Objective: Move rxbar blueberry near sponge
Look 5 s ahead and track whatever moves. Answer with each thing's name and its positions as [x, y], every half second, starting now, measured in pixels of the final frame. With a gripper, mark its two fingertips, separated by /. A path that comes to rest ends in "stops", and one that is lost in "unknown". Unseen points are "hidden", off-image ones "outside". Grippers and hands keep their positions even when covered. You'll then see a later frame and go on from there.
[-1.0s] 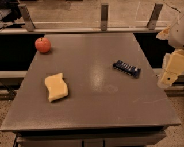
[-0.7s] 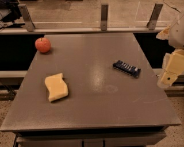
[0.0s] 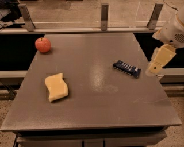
dark blue rxbar snack bar: [127, 69] [127, 69] [127, 69] [127, 69] [127, 69] [127, 69] [126, 67] [126, 63] [126, 53] [114, 56] [99, 61]
robot gripper with cream fingers: [149, 74]/[153, 36] [142, 73]/[148, 39] [134, 73]/[142, 43] [129, 73]/[138, 46] [126, 76]/[136, 51] [126, 73]/[131, 58] [126, 71]/[128, 64] [126, 66]/[128, 60] [127, 55]/[128, 49] [115, 53]/[113, 50] [100, 57]/[98, 54]

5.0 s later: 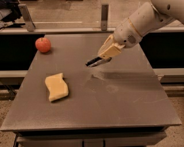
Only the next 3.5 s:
dark blue rxbar snack bar: [99, 61] [90, 63] [81, 67] [79, 71] [81, 74] [92, 89] stops
robot gripper with cream fingers: [100, 57]/[98, 54] [92, 58]/[90, 55] [83, 62]/[81, 59] [81, 65]/[78, 62] [80, 66]/[77, 62] [87, 79]/[76, 48] [98, 83]/[85, 44] [106, 84]/[93, 45]

